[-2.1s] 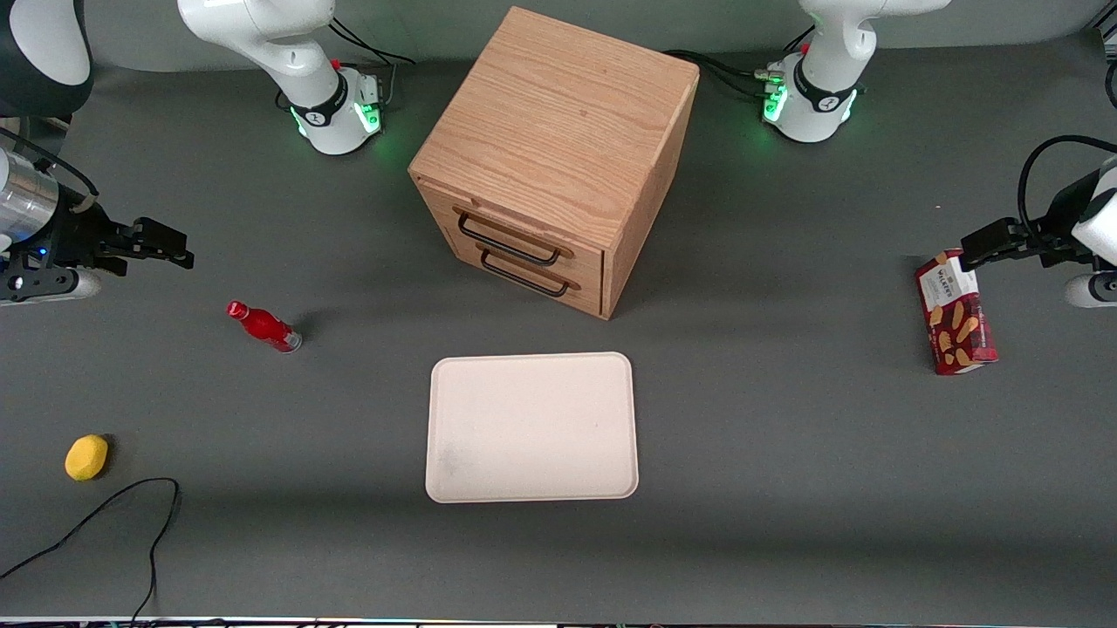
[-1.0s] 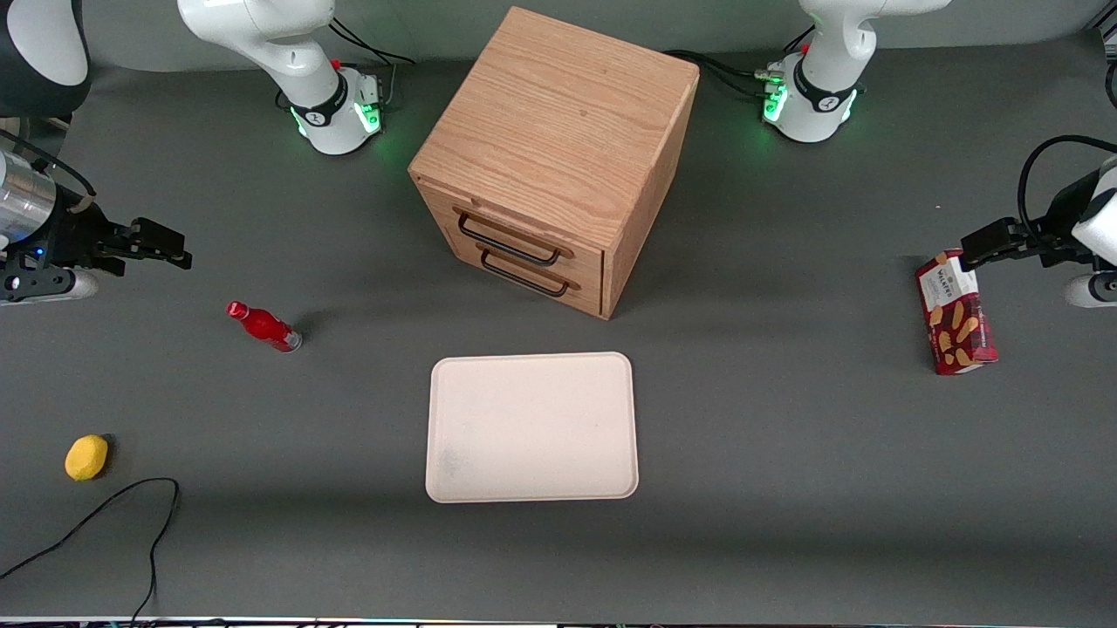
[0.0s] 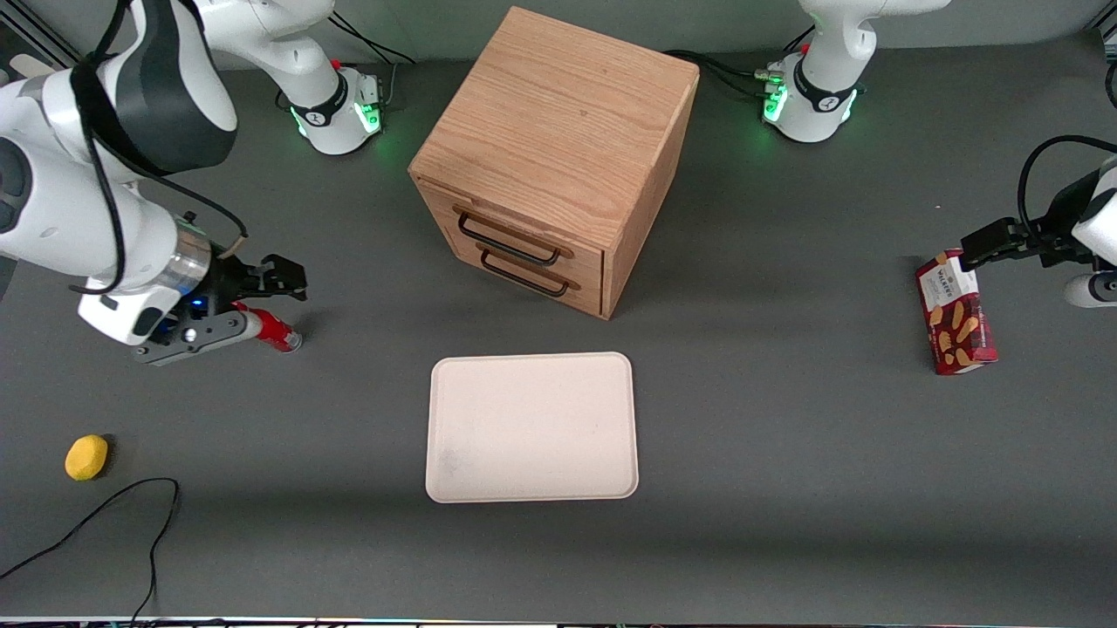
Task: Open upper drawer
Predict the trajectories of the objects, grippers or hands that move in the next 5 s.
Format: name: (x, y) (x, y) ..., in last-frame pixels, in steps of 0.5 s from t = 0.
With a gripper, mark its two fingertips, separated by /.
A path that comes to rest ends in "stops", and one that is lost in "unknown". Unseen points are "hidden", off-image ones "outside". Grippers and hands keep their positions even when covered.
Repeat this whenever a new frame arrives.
gripper: (242, 315)/(303, 296) (326, 329)/(379, 302) (367, 344)/(409, 304) (411, 316)/(444, 271) (444, 299)/(475, 253) (466, 297)/(495, 249) (486, 285)/(511, 235) (487, 295)/(509, 245) (493, 298)/(513, 247) (492, 303)/(512, 252) (485, 313)/(504, 262)

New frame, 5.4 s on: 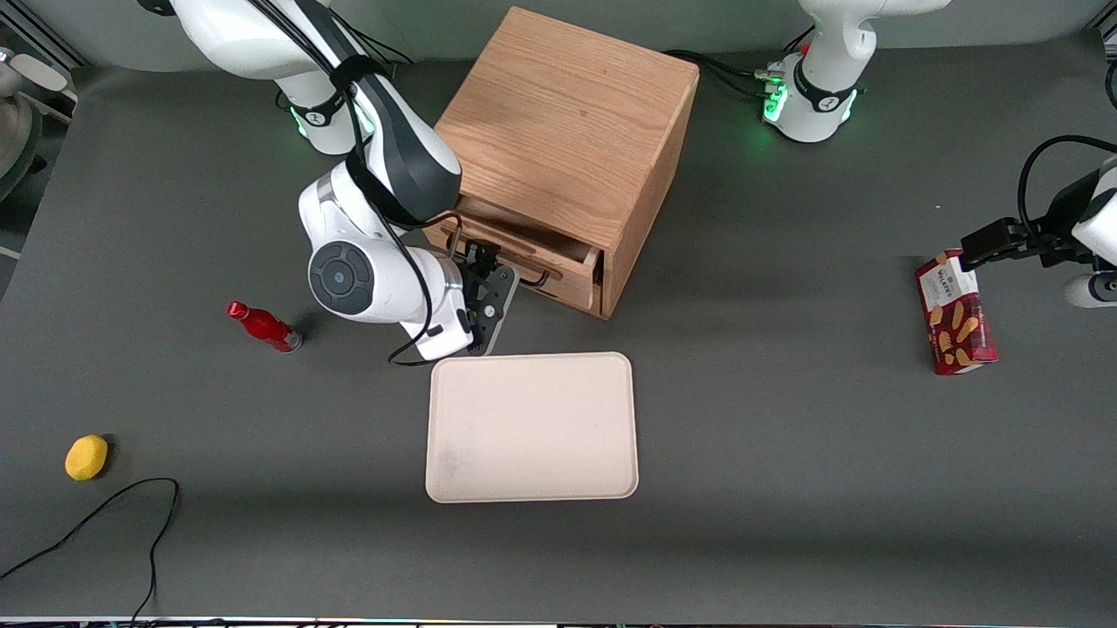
wooden upper drawer with black handle: (532, 183) (530, 187) (527, 194) (524, 201) (520, 208) (517, 217) (511, 227) (510, 231) (505, 241) (501, 252) (496, 260)
gripper: (478, 318)/(498, 267) (476, 323)/(497, 272) (473, 330)/(495, 279) (474, 340)/(495, 288) (467, 348)/(488, 296) (460, 358)/(481, 306) (450, 367)/(471, 316) (453, 372)/(474, 320) (448, 383)/(469, 330) (443, 392)/(463, 339) (437, 404)/(457, 350)

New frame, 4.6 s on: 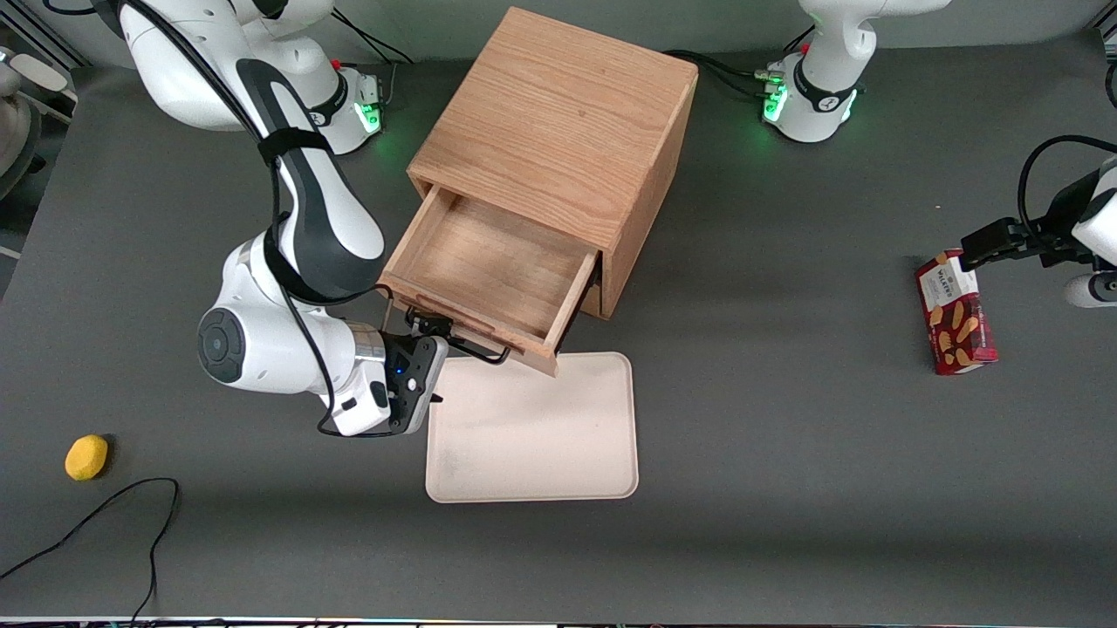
wooden upper drawer with black handle: (499, 255) (495, 262) (491, 270) (488, 276) (485, 284) (482, 290) stops
gripper: (440, 396)/(460, 343) (435, 406)/(455, 352) (427, 415)/(449, 360) (425, 420)/(445, 365) (416, 428)/(437, 373) (402, 436)/(426, 381) (398, 443)/(422, 386) (351, 449)/(387, 392) (210, 400)/(261, 351) (165, 339)/(224, 318) (133, 298)/(191, 293)

